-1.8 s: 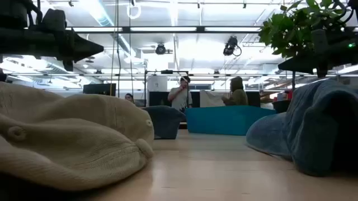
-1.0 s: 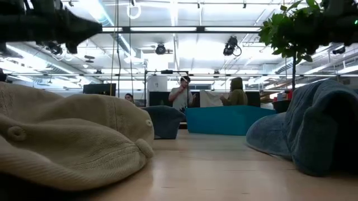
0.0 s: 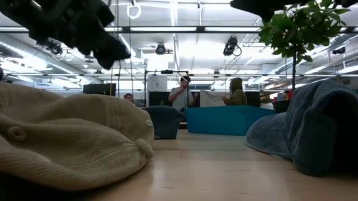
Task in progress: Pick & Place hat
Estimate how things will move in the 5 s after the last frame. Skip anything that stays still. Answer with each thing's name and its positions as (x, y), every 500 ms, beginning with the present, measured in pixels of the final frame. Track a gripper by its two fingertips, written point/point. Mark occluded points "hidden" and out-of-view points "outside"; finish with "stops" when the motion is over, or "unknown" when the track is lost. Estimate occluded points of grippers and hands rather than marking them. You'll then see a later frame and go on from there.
dark navy cap: (140, 122) (139, 122) (139, 122) (128, 87) (123, 69) (122, 72) (122, 90) (123, 101) (124, 105) (125, 107) (127, 109)
robot's left gripper: (132, 59)/(126, 52) (144, 100)/(137, 95) (142, 122)/(137, 121) (145, 93)/(145, 93) (137, 48)/(137, 48) (134, 62)/(134, 62) (131, 92)/(131, 92) (134, 104)/(134, 104) (135, 105)/(132, 106) (138, 105)/(135, 105) (139, 105)/(137, 106)
robot's right gripper: outside/(230, 5) (227, 7)/(226, 14) (229, 18)/(228, 24) (230, 24)/(230, 30) (230, 25)/(230, 30) (226, 32)/(227, 36) (226, 34)/(227, 38) (228, 40)/(229, 43) stops

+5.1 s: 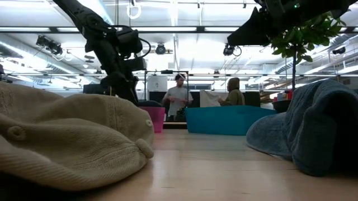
blue denim cap: (312, 128) (312, 128) (312, 128) (312, 128) (312, 128) (294, 116) (264, 97) (210, 91) (191, 89) (180, 85) (144, 73)
robot's left gripper: (138, 106)/(137, 106) (113, 106)/(113, 106) (117, 110)/(115, 111) (131, 80)/(129, 83) (146, 64)/(145, 64) (149, 57)/(146, 54) (160, 43)/(156, 34) (157, 64)/(159, 54) (159, 64)/(159, 60) (154, 64)/(154, 63) (127, 42)/(127, 41)
robot's right gripper: (228, 40)/(229, 43) (229, 42)/(229, 45) (232, 36)/(230, 42) (246, 17)/(238, 29) (338, 77)/(319, 89) (327, 110)/(315, 109) (235, 72)/(234, 72) (199, 64)/(199, 63) (190, 64)/(190, 64) (189, 70)/(186, 64) (203, 61)/(201, 48)

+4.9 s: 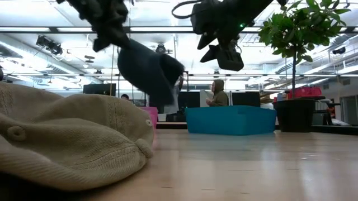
blue denim cap: (151, 71) (115, 80) (121, 89) (126, 98) (131, 102) (132, 103) (129, 106) stops
pink plastic bin: (111, 119) (111, 119) (117, 119) (123, 119) (124, 119) (124, 119) (124, 119) (123, 119) stops
robot's left gripper: (131, 48)/(131, 47) (101, 58)/(102, 57) (115, 72)/(115, 71) (101, 93)/(104, 90) (89, 92)/(96, 87) (120, 82)/(122, 81) (124, 119)/(124, 119) (126, 106)/(126, 106) (130, 84)/(132, 82) (140, 77)/(141, 74) (146, 70)/(147, 67)
robot's right gripper: (202, 61)/(200, 48) (204, 62)/(202, 49) (203, 64)/(201, 50) (202, 65)/(199, 52) (202, 65)/(199, 52) (198, 67)/(196, 55) (192, 72)/(193, 63) (213, 66)/(213, 66) (311, 52)/(301, 62) outside outside

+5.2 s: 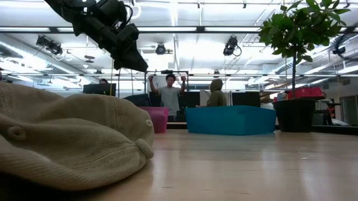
tan cap: hidden hidden (333, 61) (269, 71) (230, 88) (233, 98) (232, 110) (230, 116) (230, 116) (230, 117) (231, 113)
robot's left gripper: (146, 70)/(147, 67) (146, 70)/(147, 67) (146, 69)/(148, 66) (149, 67)/(150, 63) (150, 65)/(151, 61) (151, 64)/(151, 60) (151, 64)/(151, 61) (147, 68)/(148, 64) stops
robot's right gripper: outside outside (357, 71)/(356, 71) (244, 60)/(245, 60) (242, 92)/(244, 92) (246, 105)/(247, 104) (234, 104)/(238, 102) (225, 96)/(230, 92) (221, 102)/(223, 98) (223, 108)/(226, 104) (227, 99)/(227, 99)

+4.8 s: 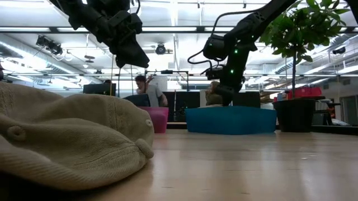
tan cap: (230, 117) (233, 106) hidden hidden hidden hidden hidden hidden hidden hidden hidden
tan cap: (70, 137) (70, 137) (70, 137) (70, 137) (70, 137) (70, 137) (74, 138) (114, 121) (153, 104) (173, 95) (180, 92)
robot's left gripper: (148, 66)/(148, 62) (148, 66)/(148, 62) (148, 66)/(148, 62) (149, 58)/(147, 52) (121, 33)/(119, 16) (92, 93)/(88, 78) (89, 128)/(87, 123) (145, 77)/(145, 77) (179, 44)/(179, 44) (183, 45)/(183, 45) (190, 40)/(190, 40)
robot's right gripper: (224, 107)/(225, 106) (238, 93)/(238, 93) (237, 106)/(237, 106) (232, 99)/(236, 96) (205, 67)/(207, 67) (202, 65)/(203, 65) (197, 55)/(196, 59) (195, 2)/(182, 14) (187, 23)/(176, 32) (195, 31)/(185, 42) (201, 53)/(197, 56)

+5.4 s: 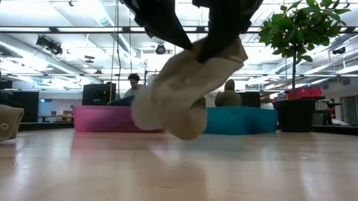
tan cap: (186, 89) (202, 91) (218, 93) (231, 97) (234, 104) (231, 104) (228, 106) (230, 111) stops
robot's left gripper: (189, 45)/(190, 45) (184, 38)/(188, 37) (174, 14)/(177, 12) (171, 20)/(174, 18) (171, 21)/(174, 20) (170, 22)/(173, 21) (164, 28)/(167, 28) (164, 28)/(167, 28) (164, 29)/(167, 28) (138, 24)/(138, 21) (30, 44)/(26, 35)
robot's right gripper: (203, 63)/(203, 63) (230, 58)/(230, 58) (249, 44)/(250, 44) (242, 90)/(242, 90) (243, 101)/(247, 101) (232, 84)/(242, 87) (244, 79)/(246, 80) (241, 109)/(242, 108) (240, 124)/(240, 124) (238, 84)/(238, 84) (227, 88)/(230, 89)

